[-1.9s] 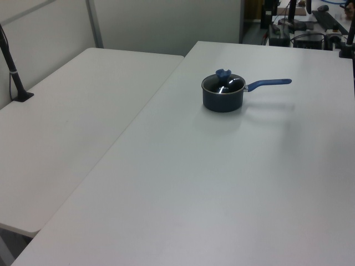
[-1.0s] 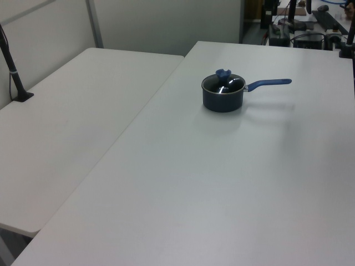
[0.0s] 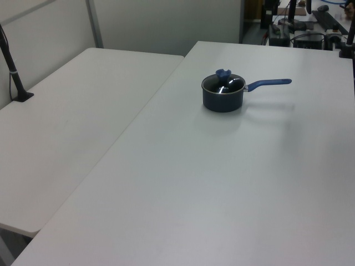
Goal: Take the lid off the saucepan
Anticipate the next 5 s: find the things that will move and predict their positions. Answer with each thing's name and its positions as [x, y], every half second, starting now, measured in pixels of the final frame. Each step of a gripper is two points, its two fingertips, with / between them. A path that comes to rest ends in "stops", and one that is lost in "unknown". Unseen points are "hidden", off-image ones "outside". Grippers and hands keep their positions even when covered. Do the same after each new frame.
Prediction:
gripper: [274, 15]/[269, 22] [272, 15]/[267, 21] [256, 20]/[250, 27] [236, 41]/[230, 49] [227, 56]/[220, 67] [227, 53]/[221, 65] [226, 54]/[218, 65] [231, 43]/[223, 53] [239, 47]/[233, 58] [232, 63]/[227, 73] [223, 71]/[219, 82]

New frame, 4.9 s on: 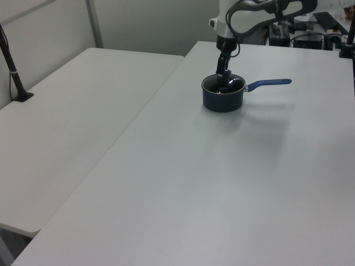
glass lid with blue knob: [223, 83] [222, 84] [222, 84] [223, 81] [226, 73] [225, 76] [223, 85] [228, 101] [234, 126] [233, 136] [239, 140]
gripper: [225, 70]/[220, 81] [222, 73]/[218, 82] [221, 72]/[218, 79] [223, 69]/[220, 76] [226, 62]/[223, 69] [224, 64]/[222, 71] [220, 72]/[219, 80] [224, 87]/[225, 95] [228, 113]/[230, 122] [229, 127]/[230, 137] [232, 128]/[234, 138]

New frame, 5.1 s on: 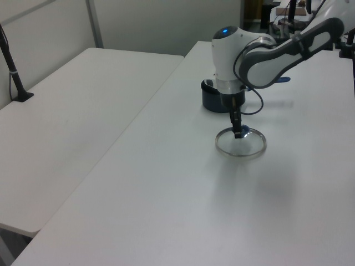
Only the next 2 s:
glass lid with blue knob: [241, 141] [248, 143] stops
gripper: [236, 128]/[238, 138] [244, 130]/[246, 140] [243, 123]/[246, 138] [257, 63]/[255, 76] [270, 32]/[265, 44]

